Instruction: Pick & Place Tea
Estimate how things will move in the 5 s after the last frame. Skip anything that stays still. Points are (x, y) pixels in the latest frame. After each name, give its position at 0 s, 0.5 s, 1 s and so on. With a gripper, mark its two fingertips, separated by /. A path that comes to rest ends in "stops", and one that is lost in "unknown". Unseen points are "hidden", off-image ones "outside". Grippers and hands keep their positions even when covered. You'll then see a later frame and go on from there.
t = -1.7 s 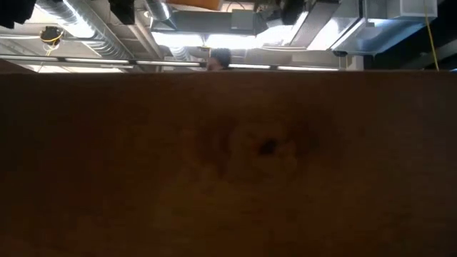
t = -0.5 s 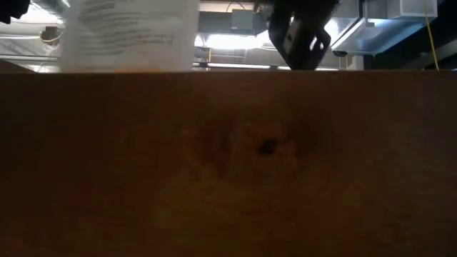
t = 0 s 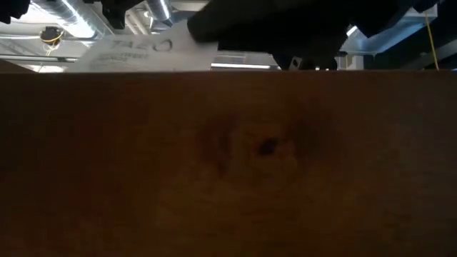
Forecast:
white and orange Tazo tea packet: (139, 96) (136, 104) (133, 113) stops
wooden box: (228, 164) (234, 165) (240, 165) stops
left gripper: outside outside (236, 61)/(232, 50) (237, 75)/(231, 69) (239, 93)/(229, 92) (246, 107)/(232, 107) (246, 107)/(232, 107) (246, 107)/(232, 107) (244, 109)/(230, 109) (243, 113)/(228, 113) (243, 114)/(228, 114)
right gripper: (190, 30)/(214, 44) (263, 57)/(284, 65) (335, 84)/(354, 85) (338, 96)/(358, 96) (324, 105)/(345, 105) (323, 116)/(345, 116) (333, 123)/(354, 123) (334, 128)/(356, 128) (326, 126)/(347, 126) (319, 118)/(338, 118) (322, 117)/(337, 117)

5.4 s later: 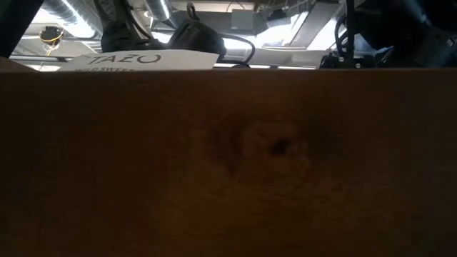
left gripper: (243, 114)/(228, 114) (243, 114)/(228, 114) (243, 114)/(228, 114) (243, 112)/(230, 112) (243, 111)/(232, 111) (241, 107)/(234, 107) (239, 104)/(236, 104) (239, 104)/(236, 104) (239, 105)/(236, 105) (239, 106)/(236, 106) (239, 97)/(235, 97)
right gripper: (328, 121)/(339, 121) (328, 121)/(339, 121) (328, 121)/(339, 121) (329, 121)/(340, 121) (330, 121)/(341, 121) (332, 121)/(343, 121) (334, 120)/(345, 120) (332, 121)/(343, 121) (330, 121)/(343, 121) (333, 109)/(348, 109) (342, 96)/(360, 96)

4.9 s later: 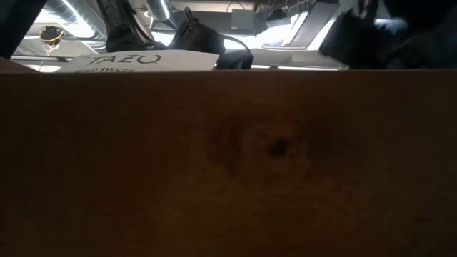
white and orange Tazo tea packet: hidden (250, 57) (218, 58) (164, 59) (111, 61) (107, 49) (96, 77) (109, 86) (113, 90) (101, 86) (102, 86)
left gripper: (239, 106)/(236, 106) (238, 62)/(233, 63) outside outside outside outside (66, 30)/(71, 29) (89, 31)/(93, 29) (96, 34)/(107, 36) (136, 18)/(171, 29) (222, 88)/(241, 82)
right gripper: (336, 96)/(353, 96) (366, 96)/(384, 96) (379, 96)/(397, 96) (381, 96)/(399, 96) (382, 96)/(400, 96) (382, 96)/(400, 96) (382, 96)/(400, 96) (382, 96)/(400, 96) (382, 96)/(400, 96) (382, 96)/(400, 96) (357, 99)/(374, 99)

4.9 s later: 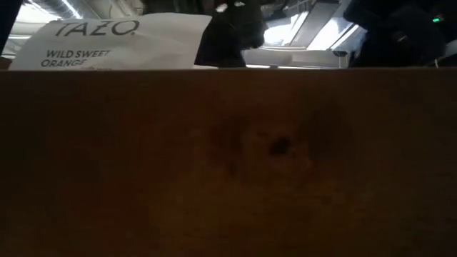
left gripper: (221, 86)/(239, 79) (226, 99)/(246, 94) (228, 107)/(250, 104) (228, 107)/(250, 104) (231, 107)/(248, 104) (236, 107)/(243, 106) (239, 107)/(241, 106) (239, 107)/(241, 106) (253, 96)/(257, 95) (246, 82)/(250, 81) (275, 69)/(278, 67)
right gripper: (361, 96)/(378, 96) (341, 108)/(358, 108) (327, 114)/(345, 114) (325, 114)/(343, 114) (323, 115)/(340, 115) (318, 118)/(336, 118) (321, 116)/(339, 116) (321, 116)/(339, 116) (321, 113)/(339, 113) (325, 86)/(343, 86) (416, 23)/(428, 18)

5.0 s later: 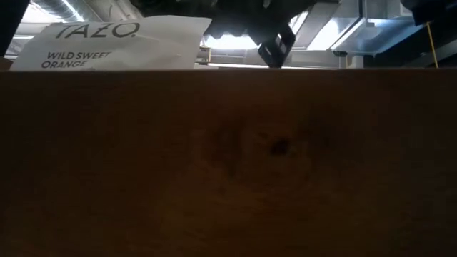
dark purple tea packet: hidden hidden hidden hidden hidden hidden hidden (328, 41) (306, 21) (295, 19) (290, 23)
left gripper: (275, 69)/(278, 67) (271, 65)/(275, 63) (267, 61)/(272, 59) (263, 57)/(268, 56) (261, 54)/(267, 52) (260, 50)/(266, 49) (261, 52)/(267, 51) (308, 44)/(309, 40) (300, 24)/(300, 21) (293, 23)/(292, 19) (289, 26)/(287, 22)
right gripper: (416, 23)/(428, 18) outside outside outside outside outside outside outside (318, 0)/(339, 6) (311, 3)/(328, 6) (302, 7)/(313, 7)

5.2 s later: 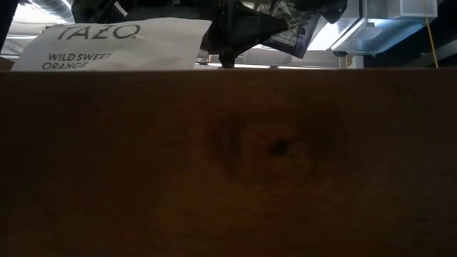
white and orange Tazo tea packet: (102, 87) (102, 87) (102, 87) (102, 87) (107, 87) (112, 86) (114, 85) (114, 85) (114, 85) (57, 84) (57, 84)
dark purple tea packet: (288, 24) (343, 19) (398, 13) (444, 11) hidden hidden hidden hidden hidden hidden hidden
wooden box: (241, 163) (241, 163) (241, 163) (241, 163) (253, 164) (265, 164) (270, 164) (270, 164) (270, 164) (171, 162) (171, 162)
left gripper: (287, 27)/(286, 23) (274, 32)/(273, 24) (260, 37)/(261, 24) (247, 43)/(249, 28) (246, 48)/(247, 32) (245, 50)/(246, 35) (245, 51)/(246, 36) (244, 52)/(246, 37) (246, 45)/(251, 32) (278, 80)/(282, 71) (268, 96)/(282, 89)
right gripper: (298, 9)/(307, 7) (344, 8)/(343, 8) (389, 8)/(379, 10) (426, 9)/(408, 14) (428, 41)/(402, 42) (428, 56)/(400, 56) outside outside outside (400, 86)/(418, 86) (368, 114)/(389, 114)

